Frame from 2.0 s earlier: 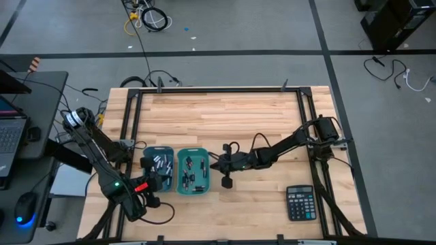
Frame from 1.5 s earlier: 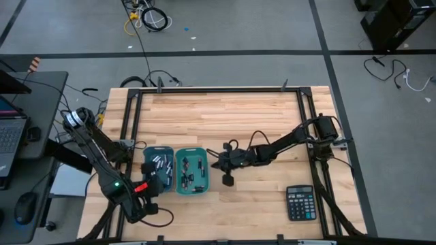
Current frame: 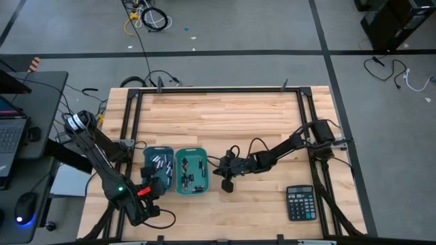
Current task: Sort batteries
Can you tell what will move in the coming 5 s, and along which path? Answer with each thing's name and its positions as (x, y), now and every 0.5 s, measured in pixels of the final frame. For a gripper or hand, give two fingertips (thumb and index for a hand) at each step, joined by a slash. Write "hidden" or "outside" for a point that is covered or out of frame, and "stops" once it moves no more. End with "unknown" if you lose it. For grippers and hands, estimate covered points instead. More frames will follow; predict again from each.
robot's left gripper: (166, 189)/(166, 189) (166, 190)/(166, 190) (164, 182)/(164, 182) (167, 189)/(167, 189) (168, 185)/(168, 185) (169, 187)/(169, 187) (169, 189)/(169, 189) (169, 188)/(169, 188) (172, 181)/(172, 181) (174, 177)/(174, 177) (177, 184)/(177, 184)
robot's right gripper: (213, 172)/(213, 172) (210, 173)/(210, 173) (210, 177)/(210, 177) (209, 174)/(209, 174) (210, 177)/(210, 177) (209, 176)/(209, 176) (209, 172)/(209, 172) (208, 168)/(208, 168) (208, 170)/(208, 170) (206, 172)/(206, 172) (221, 142)/(221, 142)

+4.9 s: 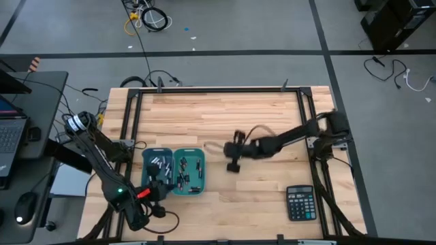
robot's left gripper: (177, 184)/(177, 184) (177, 174)/(177, 174) (179, 170)/(179, 170) (180, 167)/(180, 167) (182, 162)/(182, 162) (183, 160)/(183, 160) (183, 160)/(183, 160) (184, 160)/(184, 160) (184, 160)/(184, 160) (188, 161)/(188, 161) (199, 157)/(199, 157)
robot's right gripper: (224, 153)/(224, 153) (212, 124)/(212, 124) (209, 141)/(209, 141) (209, 141)/(209, 141) (203, 92)/(203, 92) (202, 75)/(202, 75) (193, 128)/(193, 128) (191, 141)/(191, 141) (191, 143)/(191, 143) (192, 143)/(192, 143) (208, 137)/(208, 137)

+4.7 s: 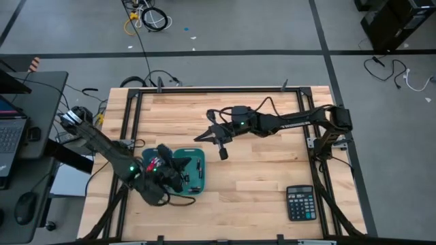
robot's left gripper: (190, 158)/(190, 158) (201, 159)/(201, 159) (187, 150)/(187, 150) (166, 137)/(166, 137) (158, 130)/(158, 130) (159, 134)/(159, 134) (169, 143)/(169, 143) (171, 145)/(171, 145) (171, 141)/(171, 141) stops
robot's right gripper: (194, 141)/(194, 141) (218, 133)/(218, 133) (227, 127)/(227, 127) (244, 122)/(244, 122) (271, 116)/(271, 116) (284, 118)/(284, 118) (283, 121)/(283, 121) (283, 132)/(283, 132) (276, 136)/(276, 136) stops

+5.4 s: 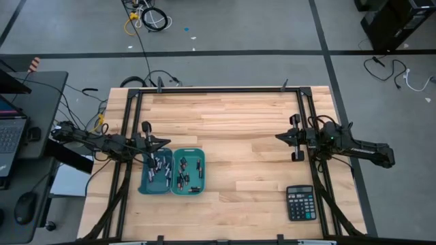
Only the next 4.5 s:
human hand: outside outside outside outside (1, 242)/(3, 233) (8, 216)/(18, 203) (10, 209)/(22, 196) stops

